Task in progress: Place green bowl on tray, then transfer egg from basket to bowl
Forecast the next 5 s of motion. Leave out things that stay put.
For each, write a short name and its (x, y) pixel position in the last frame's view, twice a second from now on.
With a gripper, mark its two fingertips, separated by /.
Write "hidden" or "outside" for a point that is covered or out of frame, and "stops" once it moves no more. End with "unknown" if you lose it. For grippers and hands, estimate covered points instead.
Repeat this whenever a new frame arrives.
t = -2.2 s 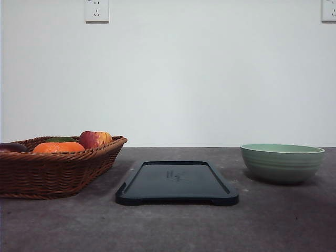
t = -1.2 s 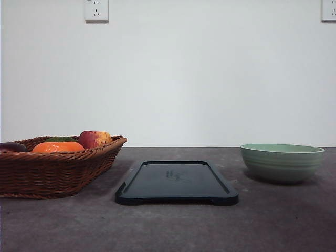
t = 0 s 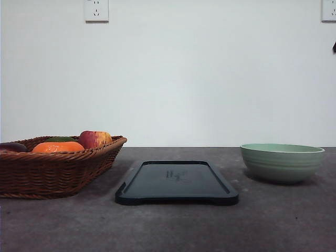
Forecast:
green bowl: (282, 163) (282, 163) (282, 163) (282, 163) (282, 163) (284, 163) (285, 145) (231, 118) (196, 131) (176, 152) (174, 160)
robot's right gripper: (335, 49)/(335, 49) (311, 67)/(323, 71) (313, 70)/outside (314, 85)/outside (305, 130)/(325, 133) (318, 162)/(323, 162) (322, 145)/(322, 145) (262, 111)/(262, 111) (204, 124)/(204, 124) (200, 148)/(200, 148) (192, 151)/(205, 153)

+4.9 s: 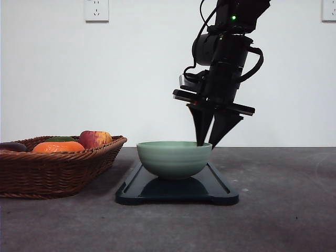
robot's left gripper: outside outside outside outside outside/(8, 51) (36, 108)/(58, 103) (61, 142)/(82, 139) (57, 164)/(79, 161) (55, 164)/(77, 162) (55, 164)/(76, 162) (59, 163)/(70, 162)
robot's right gripper: (193, 151)/(205, 153) (186, 121)/(198, 124) (190, 119)/(202, 122) (258, 126)/(272, 129) (287, 111)/(301, 113) (287, 111)/(301, 113) (286, 110)/(300, 112) stops

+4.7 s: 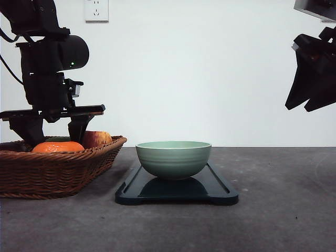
brown egg: hidden hidden (60, 132) (89, 132) (128, 131) (168, 131) hidden hidden hidden hidden hidden
robot's left gripper: (56, 163)/(75, 162) (58, 164)/(71, 162) (55, 150)/(70, 149) (111, 104)/(124, 100) (154, 91)/(167, 85) (168, 131)/(181, 128) (176, 152)/(189, 151) (174, 164)/(193, 164) (172, 133)/(192, 132) (140, 83)/(160, 80) (48, 78)/(69, 74)
robot's right gripper: (285, 109)/(299, 111) (285, 109)/(299, 111) (285, 109)/(299, 111) (285, 109)/(299, 111) (285, 109)/(299, 111) (285, 109)/(299, 111) (285, 109)/(299, 111) (285, 109)/(299, 111) (285, 109)/(299, 111) (286, 109)/(300, 112) (279, 108)/(292, 111)

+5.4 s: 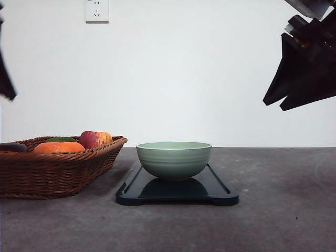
robot's left gripper: outside/(9, 96) outside outside outside outside outside stops
robot's right gripper: (261, 104)/(274, 109) (267, 109)/(268, 109) (262, 101)/(263, 102) (262, 101)/(262, 101) (262, 101)/(262, 101) (258, 94)/(259, 95) (265, 94)/(266, 94) outside outside outside outside

